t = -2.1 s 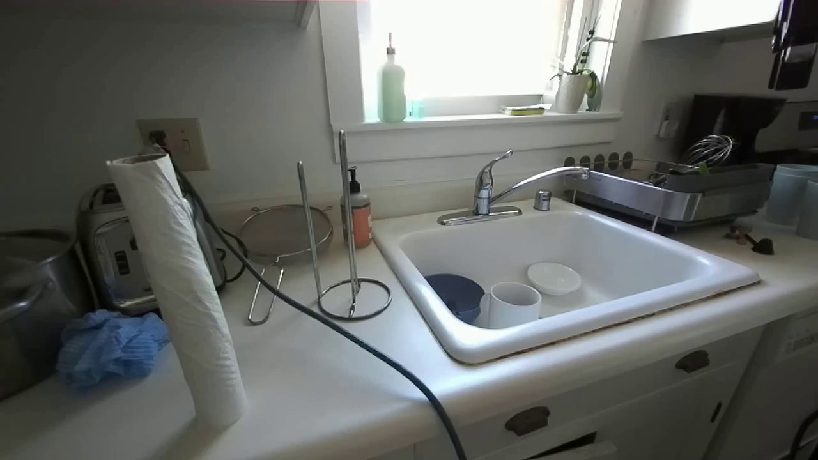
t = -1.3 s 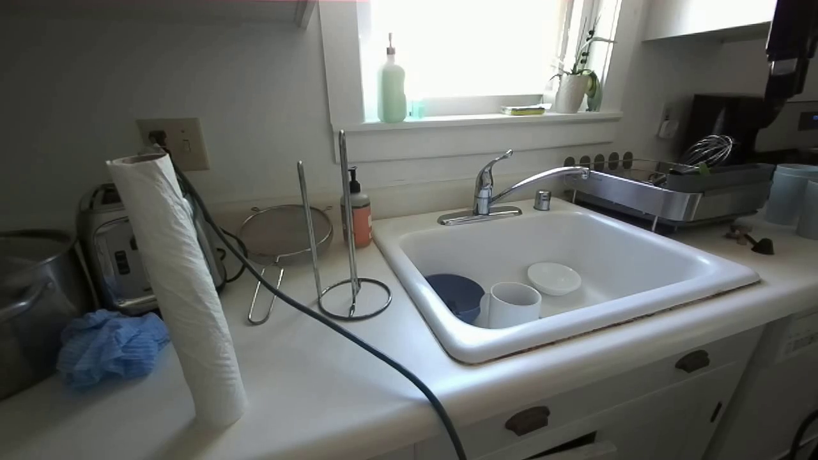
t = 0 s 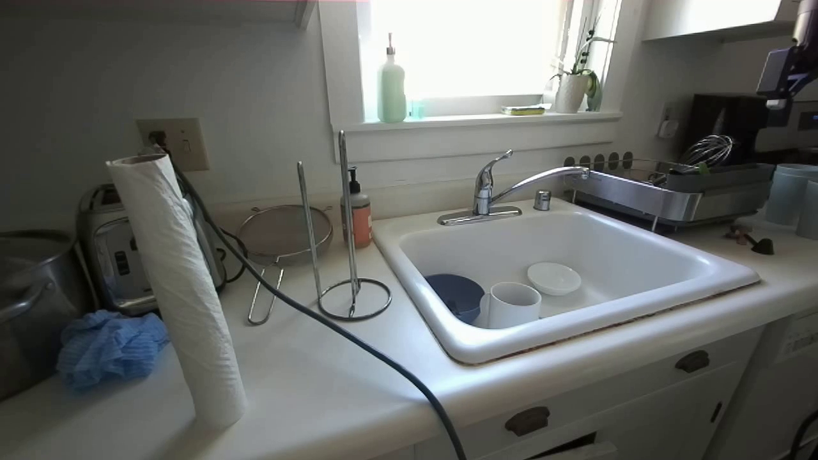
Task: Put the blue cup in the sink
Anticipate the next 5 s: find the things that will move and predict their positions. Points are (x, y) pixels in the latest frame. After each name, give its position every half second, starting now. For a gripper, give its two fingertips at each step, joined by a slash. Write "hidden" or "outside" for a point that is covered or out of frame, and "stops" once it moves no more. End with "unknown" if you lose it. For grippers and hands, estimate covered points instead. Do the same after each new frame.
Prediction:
gripper: outside/(780, 128) outside/(780, 128) outside/(780, 128) outside/(780, 128) outside/(780, 128) outside/(774, 129) outside/(784, 139) outside/(813, 142) outside outside outside

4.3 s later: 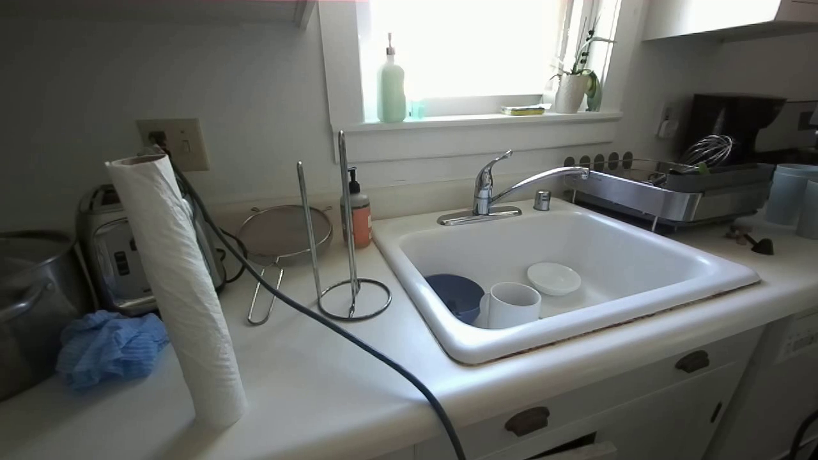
light blue cup: (815, 210) (815, 210) (815, 210) (815, 210) (815, 210) hidden (817, 158) (789, 159) (768, 164) (754, 171) (726, 177)
gripper: outside outside outside outside/(812, 189) outside outside outside (814, 124)/(815, 124) (782, 138)/(783, 138) (777, 146)/(778, 147) (766, 148)/(767, 149)

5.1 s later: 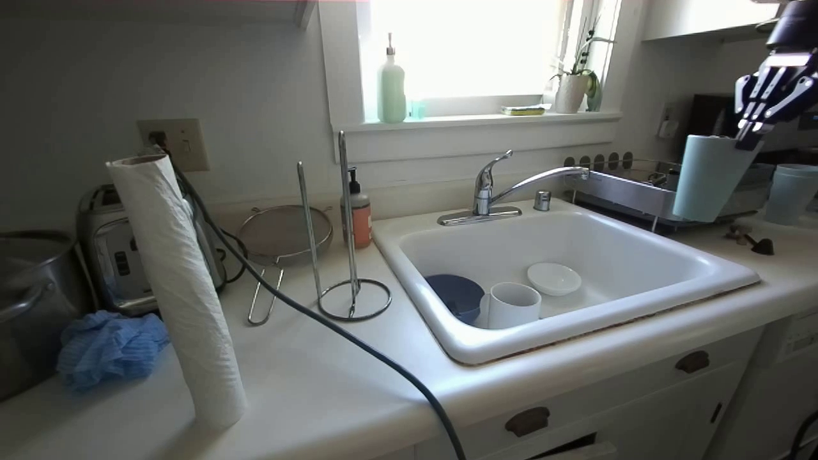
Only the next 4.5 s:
light blue cup: (712, 178) (624, 204) (610, 247) (602, 257) (595, 269) (580, 281) (564, 293) (548, 304) hidden hidden
gripper: (742, 150)/(744, 150) (643, 184)/(644, 185) (613, 235)/(614, 235) (605, 247)/(605, 248) (600, 256)/(599, 257) (563, 282)/(563, 283) (553, 297)/(552, 298) (552, 284)/(542, 293) (569, 258)/(550, 274) (574, 254)/(554, 270)

